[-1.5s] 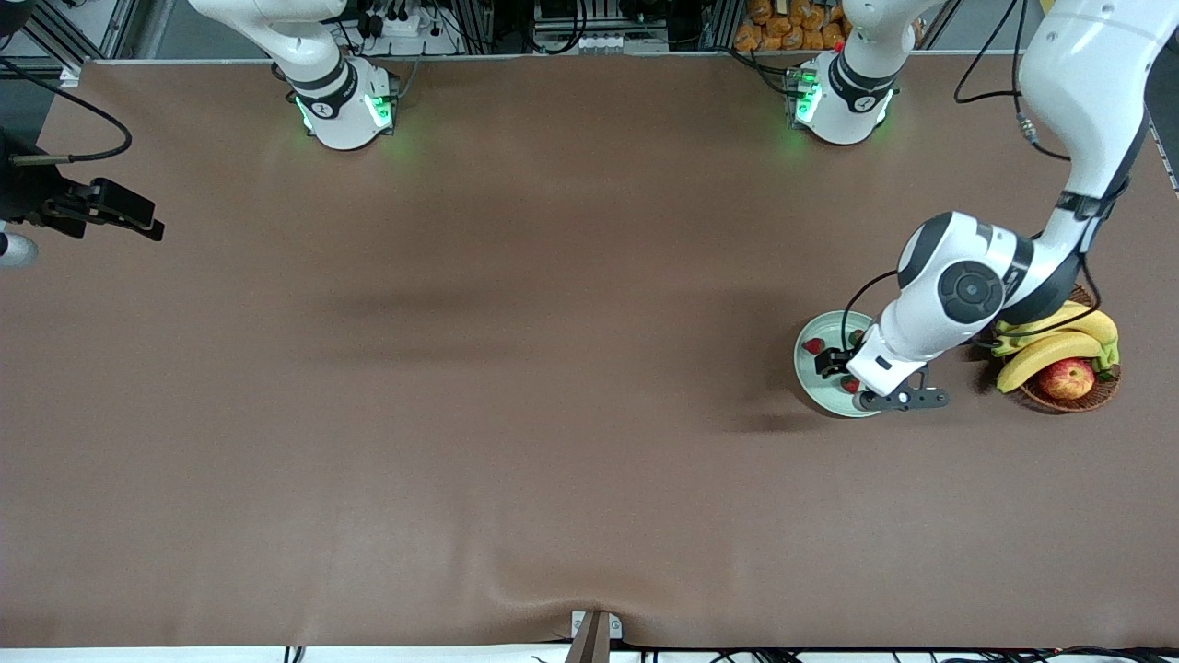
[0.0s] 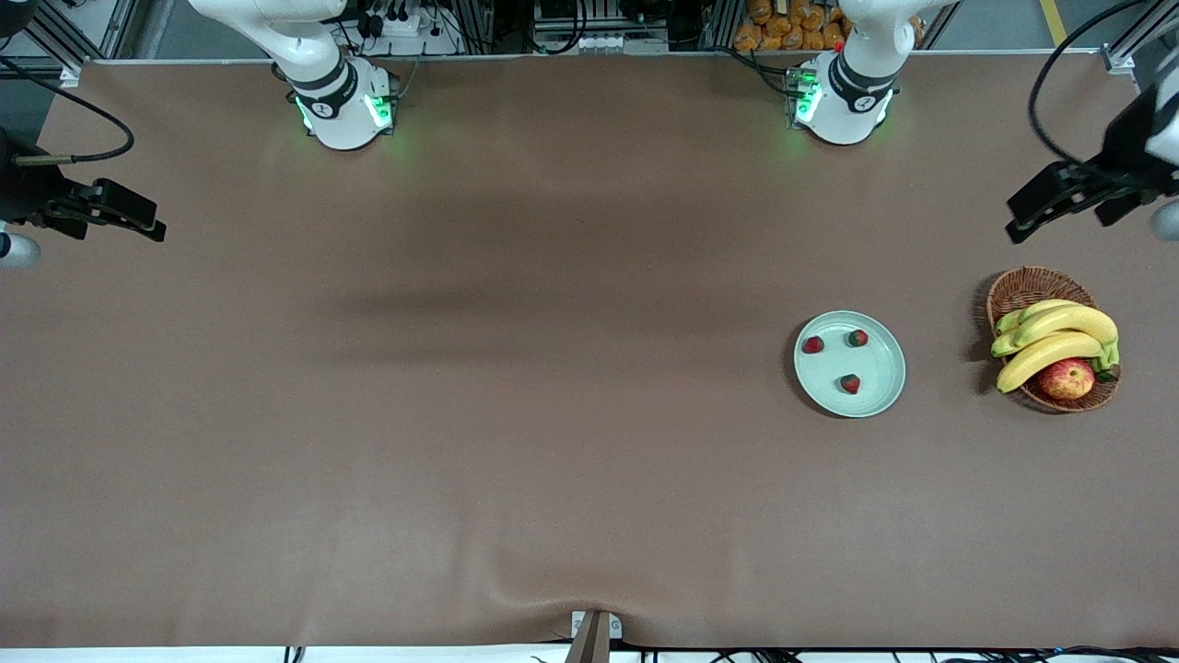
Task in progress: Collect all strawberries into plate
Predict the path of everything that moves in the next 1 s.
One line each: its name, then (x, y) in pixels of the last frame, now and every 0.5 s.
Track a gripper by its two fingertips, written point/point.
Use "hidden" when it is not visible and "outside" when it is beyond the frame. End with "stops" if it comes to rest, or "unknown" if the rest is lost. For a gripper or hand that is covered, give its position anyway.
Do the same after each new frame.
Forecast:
robot's left gripper: (1012, 238)/(1093, 221) (1034, 210)/(1112, 193) (1034, 197)/(1115, 187)

